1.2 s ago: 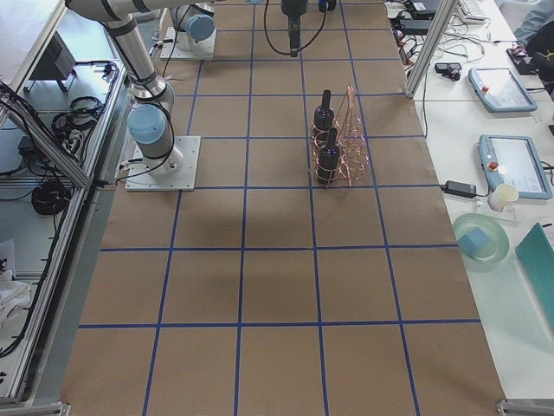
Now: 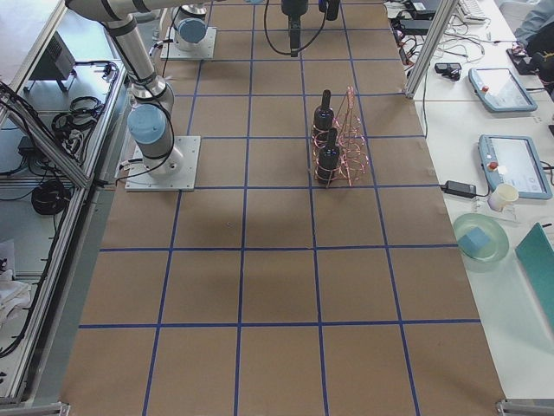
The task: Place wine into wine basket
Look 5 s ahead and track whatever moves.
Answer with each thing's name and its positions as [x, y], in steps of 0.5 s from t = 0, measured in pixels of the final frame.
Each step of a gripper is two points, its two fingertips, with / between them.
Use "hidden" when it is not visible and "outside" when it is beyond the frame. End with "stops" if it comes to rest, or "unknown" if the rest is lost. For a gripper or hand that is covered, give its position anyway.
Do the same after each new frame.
dark wine bottle: [333, 7] [325, 17] [318, 26] [310, 35] [304, 40] [298, 44] stops
robot's left gripper: outside outside [322, 5]/[324, 8] [311, 12]/[313, 16] [306, 18]/[307, 21] [303, 21]/[304, 25] [302, 22]/[304, 26] [301, 17]/[304, 24] outside outside outside
robot's right gripper: [294, 40]/[294, 58] [294, 40]/[294, 58] [294, 40]/[294, 58] [294, 40]/[294, 58] [294, 41]/[294, 58] [294, 40]/[294, 58] [294, 40]/[294, 58] [294, 40]/[294, 58] [295, 38]/[294, 56] [302, 32]/[299, 50] [304, 28]/[300, 44]

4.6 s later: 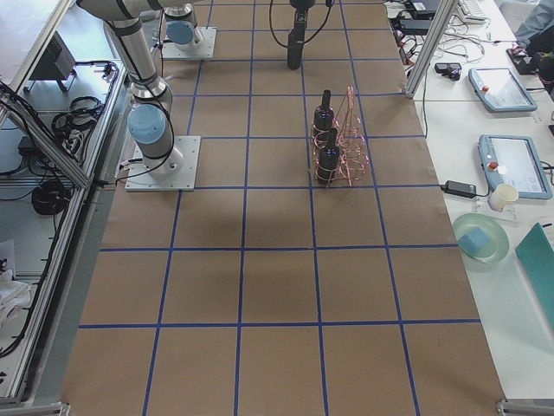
robot's right gripper: [303, 31]/[300, 49] [304, 27]/[299, 43] [302, 17]/[296, 32] [298, 7]/[293, 20] [290, 10]/[286, 22] [292, 12]/[289, 24] [293, 19]/[290, 30] stops

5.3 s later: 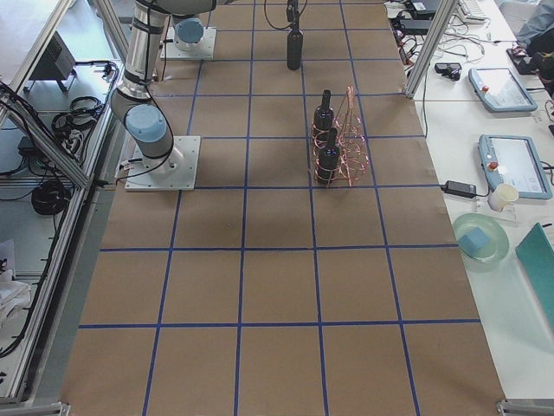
dark wine bottle: [294, 47] [298, 48] [301, 49] [303, 55] [300, 76] [297, 98] [313, 108] [324, 115] [332, 121] [331, 125] [330, 129]
robot's right gripper: [297, 21]/[294, 30] [297, 24]/[296, 30] [299, 25]/[298, 29] [309, 30]/[308, 35] [304, 49]/[305, 55] [302, 72]/[305, 78] [317, 81]/[321, 88] [332, 90]/[337, 97] [338, 95]/[342, 101] [338, 101]/[343, 107] [335, 113]/[339, 119]

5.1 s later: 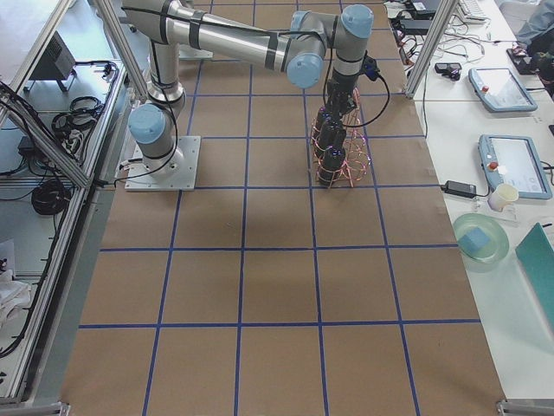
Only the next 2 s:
robot's right gripper: [334, 114]/[338, 120] [331, 105]/[341, 119] [316, 77]/[328, 95] [296, 50]/[301, 68] [293, 43]/[296, 60]

